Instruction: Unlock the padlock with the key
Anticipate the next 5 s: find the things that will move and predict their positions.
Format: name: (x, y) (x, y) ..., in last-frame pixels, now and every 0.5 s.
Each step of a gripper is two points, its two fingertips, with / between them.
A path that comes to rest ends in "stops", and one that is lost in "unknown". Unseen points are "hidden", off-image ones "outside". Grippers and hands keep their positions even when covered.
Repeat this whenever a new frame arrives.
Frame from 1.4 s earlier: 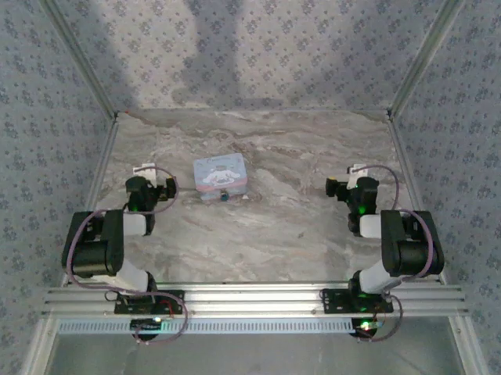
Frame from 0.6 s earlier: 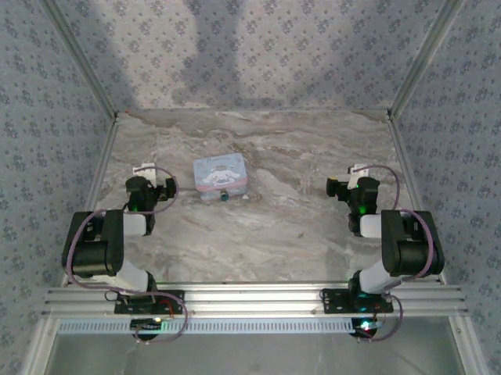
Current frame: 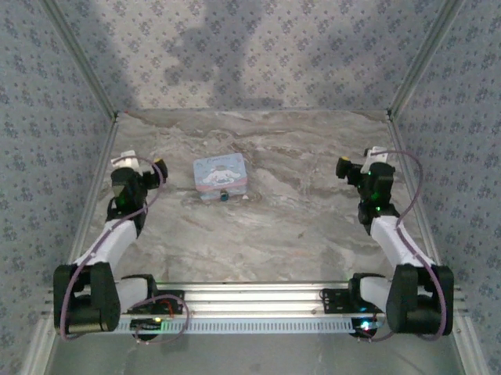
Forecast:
small metal key: (301, 234) hidden hidden hidden hidden hidden (285, 187) (273, 185) stops
robot's left gripper: (131, 169)/(158, 161) (194, 182)/(213, 171) (218, 186)/(237, 177) (218, 187)/(237, 177) (218, 185)/(237, 175) (217, 186)/(237, 176) (231, 175)/(245, 168) (261, 172)/(270, 172) (272, 174)/(275, 174) stops
robot's right gripper: (345, 159)/(373, 163) (305, 197)/(325, 205) (297, 228)/(312, 233) (297, 231)/(307, 235) (300, 235)/(304, 236) (302, 235)/(302, 235) (294, 196)/(294, 196) (275, 189)/(275, 189) (274, 185)/(274, 185) (276, 184)/(276, 184) (272, 187)/(279, 183)

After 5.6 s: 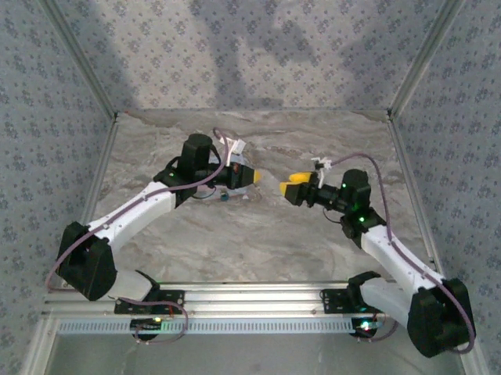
light blue tin box: (221, 177) (221, 177) (221, 177) (221, 177) (221, 177) (222, 177) (235, 177) (244, 179) stops
small teal padlock: (225, 196) (225, 196) (225, 196) (225, 196) (225, 196) (225, 196) (233, 195) (239, 197) (240, 197) (240, 197) hidden
small metal key: (258, 184) (258, 186) (258, 187) (257, 185) (276, 184) (288, 191) (301, 192) (302, 191) (275, 186) (254, 174) (250, 173)
robot's left gripper: (259, 176)/(259, 176) (260, 179)/(260, 179) (260, 179)/(260, 179) (253, 175)/(260, 177) (223, 165)/(241, 166) (233, 163)/(250, 166) (251, 169)/(265, 173) (261, 172)/(277, 177) (214, 180)/(234, 184) (220, 194)/(235, 198) (230, 195)/(242, 198)
robot's right gripper: (280, 185)/(290, 178) (257, 192)/(262, 186) (255, 189)/(257, 186) (258, 187)/(258, 187) (280, 188)/(280, 188) (290, 194)/(290, 194) (303, 194)/(303, 194) (304, 195)/(304, 195) (278, 192)/(278, 192) (253, 174)/(253, 174) (253, 177)/(253, 177)

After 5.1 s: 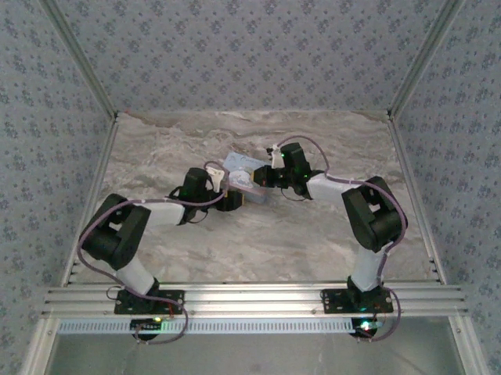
small metal key: (250, 173) (250, 173) (250, 173) (250, 173) (250, 175) (263, 189) (263, 196) (260, 201) stops
robot's left gripper: (231, 195)/(243, 197) (236, 196)/(246, 198) (237, 195)/(245, 196) (241, 195)/(247, 196) (243, 196)/(247, 197) (247, 196)/(250, 195) stops
robot's right gripper: (252, 177)/(252, 177) (252, 177)/(252, 177) (252, 177)/(252, 177) (252, 177)/(252, 177) (252, 177)/(252, 177) (265, 185)/(265, 185) (266, 209)/(266, 209) (262, 206)/(262, 206) stops

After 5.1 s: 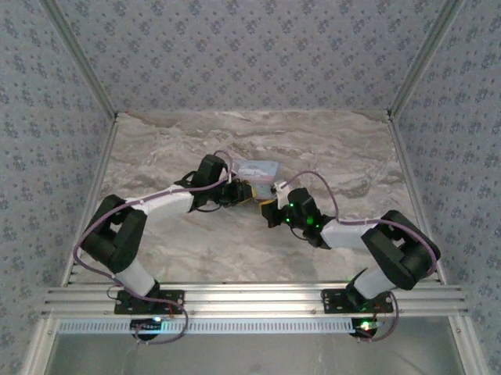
light blue tin box: (253, 180) (253, 180) (252, 179) (250, 178) (247, 176) (246, 179) (243, 182) (243, 182) (245, 182) stops
small teal padlock: (254, 195) (254, 195) (253, 194) (252, 192) (250, 191) (248, 196) (243, 205) (242, 206) (243, 205) (246, 203) (247, 203)
small metal key: (258, 202) (257, 201) (256, 200) (254, 197) (253, 195) (250, 201) (247, 210) (244, 212) (244, 211) stops
robot's left gripper: (250, 197)/(254, 195) (250, 197)/(254, 195) (250, 197)/(253, 195) (249, 195)/(253, 193) (249, 191)/(252, 189) (247, 200)/(254, 196) (232, 206)/(242, 198) (236, 207)/(241, 200) (240, 206)/(242, 203) (243, 203)/(243, 203) (244, 202)/(244, 202)
robot's right gripper: (261, 205)/(261, 205) (260, 203)/(260, 203) (258, 203)/(258, 203) (256, 200)/(256, 200) (254, 194)/(254, 194) (252, 204)/(252, 204) (248, 211)/(248, 211) (245, 213)/(245, 213) (245, 212)/(245, 212) (248, 209)/(258, 209) (256, 218)/(268, 202)

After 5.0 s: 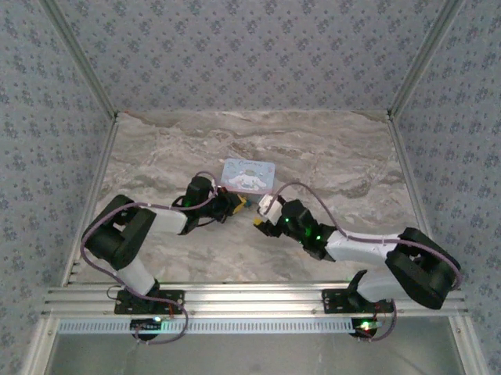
robot's left gripper: (244, 202)/(244, 202) (245, 202)/(245, 202) (246, 202)/(246, 202) (246, 202)/(246, 202) (246, 200)/(246, 200) (248, 201)/(248, 201) (235, 200)/(241, 191) (216, 188)/(226, 177) (223, 190)/(233, 182) (226, 195)/(235, 188) (226, 195)/(235, 187)
robot's right gripper: (256, 217)/(268, 202) (251, 220)/(257, 206) (250, 214)/(254, 206) (253, 207)/(253, 206) (253, 205)/(253, 205) (253, 207)/(253, 207) (254, 206)/(254, 206) (253, 209)/(255, 210) (257, 206)/(266, 208) (258, 193)/(267, 193) (251, 204)/(260, 203)

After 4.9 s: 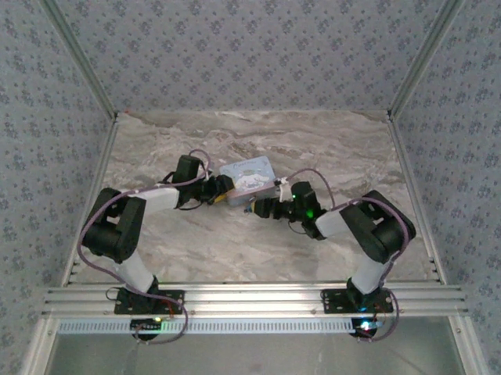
small teal padlock: (250, 206) (249, 206) (250, 206) (252, 206) (254, 205) (267, 216) (280, 227) (281, 237) (280, 246) stops
small metal key: (246, 212) (246, 212) (247, 211) (249, 211) (251, 210) (264, 222) (278, 234) (281, 245) (282, 254) stops
robot's left gripper: (226, 195)/(235, 187) (226, 195)/(234, 187) (226, 195)/(234, 188) (225, 195)/(233, 187) (224, 196)/(233, 189) (219, 199)/(231, 190) (196, 185)/(212, 175) (193, 190)/(210, 181) (179, 185)/(196, 174) (141, 177)/(165, 170) (139, 181)/(164, 177)
robot's right gripper: (253, 204)/(263, 203) (247, 201)/(256, 200) (248, 201)/(253, 201) (252, 202)/(252, 202) (257, 200)/(257, 200) (266, 194)/(266, 194) (283, 214)/(283, 214) (284, 241)/(284, 241) (284, 212)/(297, 213) (325, 184)/(353, 185) (335, 183)/(361, 185)

